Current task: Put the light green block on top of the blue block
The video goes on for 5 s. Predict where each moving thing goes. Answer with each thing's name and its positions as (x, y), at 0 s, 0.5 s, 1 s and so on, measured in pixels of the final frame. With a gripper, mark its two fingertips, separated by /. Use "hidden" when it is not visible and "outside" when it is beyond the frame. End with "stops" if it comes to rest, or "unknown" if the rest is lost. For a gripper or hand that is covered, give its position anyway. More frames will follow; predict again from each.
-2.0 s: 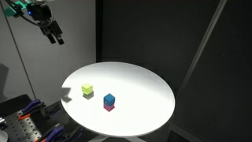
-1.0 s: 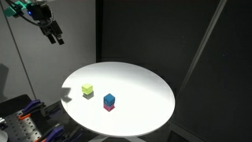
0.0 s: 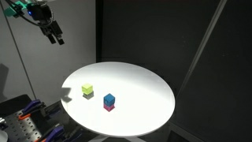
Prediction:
gripper: (62, 45)/(54, 44) (66, 45)/(58, 43) (74, 46)/(66, 43) (80, 51)/(70, 48) (86, 58)/(76, 54) (89, 64)/(80, 60) (90, 70)/(81, 65) (90, 75)/(82, 70) (90, 79)/(82, 75) stops

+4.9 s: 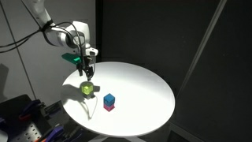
gripper: (89, 81)/(82, 76) (89, 81)/(81, 77) (89, 84)/(81, 80) (91, 85)/(83, 81) (91, 86)/(83, 82) (92, 87)/(83, 83) (91, 88)/(83, 84) (92, 89)/(83, 85) (92, 89)/(84, 86) (90, 90)/(86, 87) (91, 89)/(86, 87)

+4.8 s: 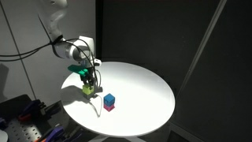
light green block: (88, 89) (88, 87) (88, 83) (89, 79) (90, 79) (93, 82) (97, 85) (100, 88) (103, 90) (107, 90) (110, 91)
gripper: (91, 89)/(86, 87) (91, 88)/(86, 86) (91, 84)/(86, 82) (92, 79)/(87, 77) (93, 80)/(88, 78) (96, 83)/(92, 80) (99, 86)/(95, 83) (101, 90)/(97, 86) (106, 91)/(102, 88) (109, 90)/(105, 87) (112, 92)/(108, 88)

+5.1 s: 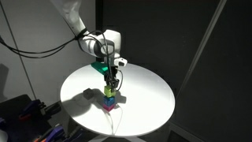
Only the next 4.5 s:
gripper: (112, 92)/(108, 89) (112, 93)/(109, 89) (113, 93)/(108, 89) (114, 92)/(107, 86) (112, 88)/(105, 81) (106, 82)/(98, 77) (96, 79)/(87, 74) (90, 76)/(82, 71) (86, 72)/(78, 67) (84, 68)/(76, 64)

